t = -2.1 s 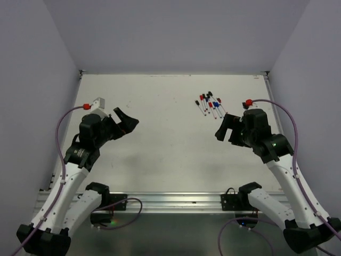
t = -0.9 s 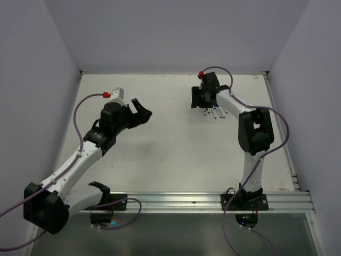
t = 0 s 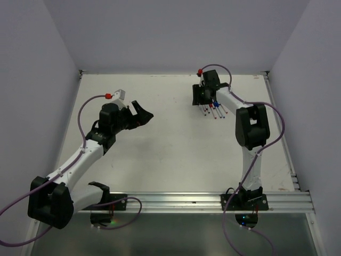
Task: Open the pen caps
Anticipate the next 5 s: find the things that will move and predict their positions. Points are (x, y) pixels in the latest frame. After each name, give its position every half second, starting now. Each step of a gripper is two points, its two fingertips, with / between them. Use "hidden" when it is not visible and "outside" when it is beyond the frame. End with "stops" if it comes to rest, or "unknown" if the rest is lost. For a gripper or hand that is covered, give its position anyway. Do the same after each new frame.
white pen body with black end: (201, 109) (201, 109) (201, 109) (202, 108) (202, 108) (202, 108) (201, 109) (199, 112) (187, 124) (173, 136) (168, 139)
black pen cap: hidden hidden hidden hidden (198, 102) (198, 102) (198, 102) (196, 105) (183, 116) (168, 127) (163, 130)
robot's left gripper: (139, 119)/(152, 115) (141, 118)/(153, 115) (142, 119)/(154, 116) (142, 120)/(154, 116) (143, 120)/(155, 116) (143, 120)/(155, 117) (143, 121)/(155, 118) (144, 122)/(155, 118) (151, 123)/(158, 121) (161, 128)/(166, 126) (162, 128)/(165, 127)
robot's right gripper: (194, 104)/(201, 104) (195, 107)/(202, 106) (195, 110)/(200, 109) (195, 109)/(200, 108) (198, 105)/(203, 105) (198, 107)/(203, 106) (199, 110)/(203, 109) (201, 111)/(202, 111) (188, 125)/(188, 125) (172, 138)/(172, 138) (168, 138)/(168, 138)

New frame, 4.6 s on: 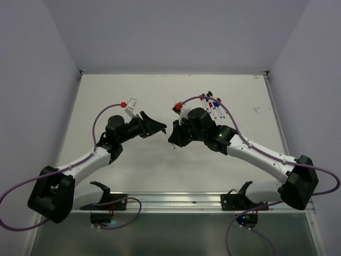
white pen body with black end: (169, 139) (168, 139) (166, 139) (165, 139) (164, 140) hidden (164, 140) (164, 141) (162, 137) hidden hidden
black pen cap: (164, 130) (163, 130) (162, 129) (161, 130) (160, 131) hidden (161, 132) (160, 132) (158, 128) hidden (128, 122)
robot's left gripper: (161, 127)/(166, 125) (162, 128)/(164, 126) (162, 127)/(164, 126) (162, 127)/(164, 126) (163, 127)/(163, 126) (164, 128)/(164, 127) (165, 128)/(165, 127) (164, 128)/(164, 128) (160, 121)/(161, 121) (146, 115)/(147, 114) (131, 117)/(131, 116)
robot's right gripper: (169, 139)/(170, 139) (168, 138)/(168, 138) (166, 139)/(166, 139) (165, 139)/(165, 139) (164, 139)/(164, 139) (156, 145)/(170, 135) (154, 150)/(160, 142) (159, 145)/(160, 143) (157, 138)/(157, 138) (160, 142)/(162, 142) (158, 150)/(159, 149)

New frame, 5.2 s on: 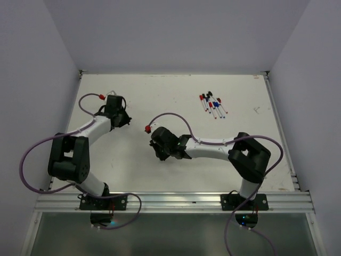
robot's left gripper: (128, 121)/(128, 120) (129, 119)/(129, 119) (126, 118)/(126, 118) (125, 118)/(127, 117) (124, 117)/(128, 115) (122, 122)/(129, 118) (116, 111)/(130, 102) (129, 114)/(140, 105) (130, 111)/(141, 103) (132, 110)/(142, 103) (133, 111)/(144, 103)
robot's right gripper: (157, 154)/(158, 154) (152, 154)/(153, 153) (155, 152)/(156, 151) (155, 151)/(157, 150) (154, 152)/(157, 150) (153, 153)/(159, 149) (169, 118)/(186, 113) (196, 103)/(207, 101) (196, 103)/(204, 102) stops

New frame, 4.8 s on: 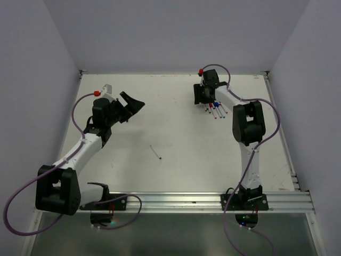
white pen body with red end: (204, 104) (204, 104) (204, 104) (201, 104) (201, 104) (182, 112) (161, 120) (159, 123) (158, 124) (160, 124) (159, 121)
red pen cap: hidden hidden hidden hidden hidden (167, 109) (155, 112) (154, 116) (154, 116) (155, 115) (154, 112)
robot's left gripper: (133, 111)/(143, 103) (133, 112)/(144, 104) (133, 112)/(144, 104) (134, 112)/(144, 104) (134, 112)/(145, 105) (140, 112)/(149, 106) (152, 113)/(160, 108) (154, 115)/(160, 111) (157, 113)/(158, 112) (158, 113)/(159, 113) (157, 111)/(158, 110)
robot's right gripper: (195, 103)/(204, 103) (195, 104)/(204, 103) (196, 104)/(204, 103) (197, 106)/(205, 105) (201, 107)/(203, 107) (195, 117)/(195, 116) (161, 122)/(161, 121) (160, 126)/(160, 126) (159, 126)/(160, 126) (157, 127)/(162, 124) (156, 124)/(157, 124)

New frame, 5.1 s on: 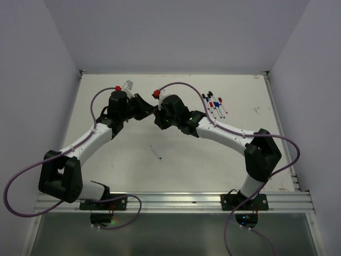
white pen body with red end: (159, 120) hidden (161, 139) (159, 146) (159, 148) stops
red pen cap: (154, 111) hidden (139, 115) (136, 116) stops
robot's left gripper: (155, 110)/(156, 109) (147, 106)/(148, 105) (139, 116)/(140, 115) (135, 116)/(137, 115) (134, 115)/(136, 114) (133, 116)/(136, 115) (130, 114)/(137, 112) (134, 100)/(149, 94) (144, 100)/(156, 95) (142, 97)/(155, 92) (142, 97)/(155, 92)
robot's right gripper: (156, 122)/(157, 121) (162, 129)/(162, 128) (159, 141)/(160, 140) (157, 148)/(158, 147) (157, 149)/(158, 148) (156, 149)/(158, 147) (157, 147)/(162, 143) (174, 110)/(191, 105) (198, 99)/(215, 97) (198, 101)/(209, 99) (198, 103)/(208, 101)

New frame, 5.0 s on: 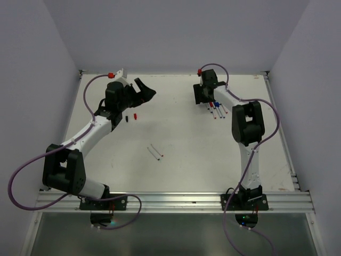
white pen body with black end: (206, 103) (204, 103) (187, 109) (170, 115) (167, 117) (165, 119) (164, 119) (165, 118) (162, 119) hidden (167, 133)
black pen cap: hidden hidden hidden (165, 108) (162, 110) (161, 111) (160, 111) (160, 109) (158, 110) (148, 103) (145, 110)
robot's left gripper: (142, 97)/(155, 92) (142, 97)/(155, 92) (145, 98)/(157, 93) (156, 107)/(164, 103) (158, 111)/(165, 106) (160, 111)/(164, 107) (162, 108)/(163, 108) (163, 106)/(163, 106) (159, 106)/(159, 106) (150, 101)/(150, 101) (146, 109)/(146, 109)
robot's right gripper: (198, 103)/(208, 101) (198, 106)/(206, 105) (203, 106)/(203, 106) (172, 118)/(172, 118) (168, 121)/(168, 121) (166, 121)/(167, 121) (165, 122)/(166, 122) (162, 120)/(163, 119) (158, 120)/(159, 120) (168, 127)/(169, 127) (165, 136)/(166, 135)

